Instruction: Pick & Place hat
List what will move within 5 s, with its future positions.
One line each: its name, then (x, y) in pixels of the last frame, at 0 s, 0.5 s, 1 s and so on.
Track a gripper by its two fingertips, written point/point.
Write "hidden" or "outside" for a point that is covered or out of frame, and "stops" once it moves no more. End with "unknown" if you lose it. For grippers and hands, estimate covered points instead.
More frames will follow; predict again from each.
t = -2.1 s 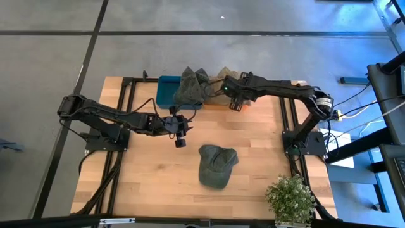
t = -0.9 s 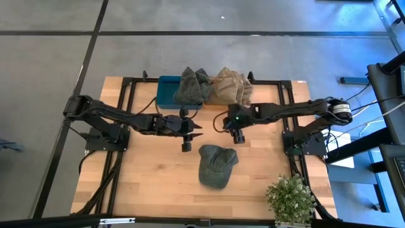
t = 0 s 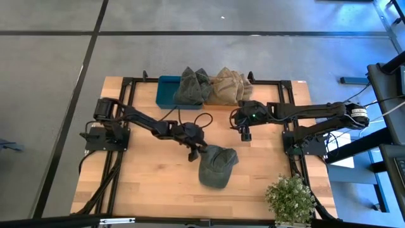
dark green baseball cap: (216, 165) (211, 160) (209, 158) (206, 154) (206, 146) (208, 149) (208, 150) (207, 149) (206, 148) (206, 145) (205, 145)
robot's left gripper: (208, 146)/(208, 152) (203, 145)/(203, 151) (200, 148)/(200, 150) (197, 143)/(197, 143) (198, 131)/(198, 131) (201, 137)/(201, 138) (202, 138)/(202, 138) (201, 135)/(201, 135) (201, 132)/(201, 133) (200, 124)/(201, 130) (204, 125)/(206, 133)
robot's right gripper: (230, 128)/(230, 119) (230, 128)/(230, 119) (230, 127)/(229, 119) (226, 125)/(226, 116) (224, 129)/(223, 120) (222, 138)/(219, 130) (222, 138)/(220, 131) (224, 140)/(223, 138) (223, 140)/(223, 140) (220, 138)/(220, 138) (216, 132)/(216, 132)

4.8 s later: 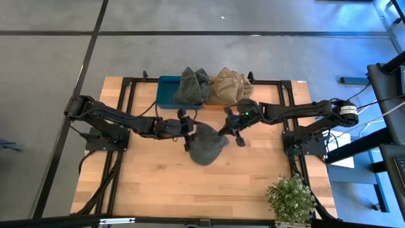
dark green baseball cap: (206, 144) (202, 145) (201, 143) (201, 141) (201, 141) (200, 142) (198, 142) (184, 118) (175, 93) (178, 87) (180, 86)
robot's left gripper: (201, 123)/(203, 131) (209, 128)/(211, 137) (207, 127)/(209, 134) (207, 126)/(209, 134) (208, 130)/(209, 133) (208, 132)/(208, 132) (206, 133)/(206, 133) (187, 112)/(187, 112) (175, 85)/(175, 85) (179, 79)/(179, 79) (186, 83)/(186, 84)
robot's right gripper: (218, 135)/(218, 135) (212, 134)/(212, 134) (211, 135)/(211, 135) (211, 135)/(211, 135) (211, 135)/(211, 135) (211, 135)/(211, 135) (215, 133)/(213, 125) (224, 133)/(222, 123) (223, 132)/(221, 123) (221, 130)/(219, 121) (221, 130)/(219, 121)

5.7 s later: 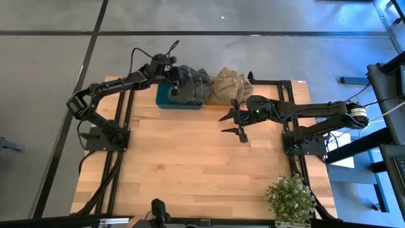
robot's left gripper: (189, 75)/(189, 78) (185, 67)/(187, 74) (175, 74)/(177, 81) (178, 86)/(180, 92) (184, 86)/(187, 92) (180, 81)/(183, 88) (174, 105)/(175, 112) (162, 103)/(163, 110) (158, 102)/(160, 108) (155, 104)/(157, 110) (155, 103)/(158, 109)
robot's right gripper: (221, 131)/(219, 121) (221, 131)/(220, 121) (223, 132)/(221, 122) (223, 129)/(221, 120) (223, 130)/(222, 121) (223, 130)/(222, 121) (227, 135)/(225, 126) (245, 129)/(244, 120) (254, 128)/(252, 119) (263, 127)/(262, 118) (261, 126)/(260, 117)

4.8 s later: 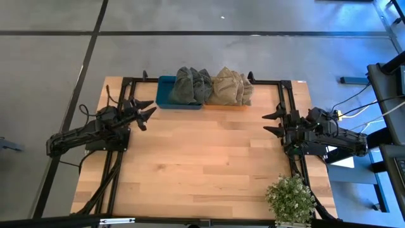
robot's right gripper: (263, 127)/(262, 118) (260, 126)/(260, 117) (257, 128)/(256, 119) (254, 130)/(254, 122) stops

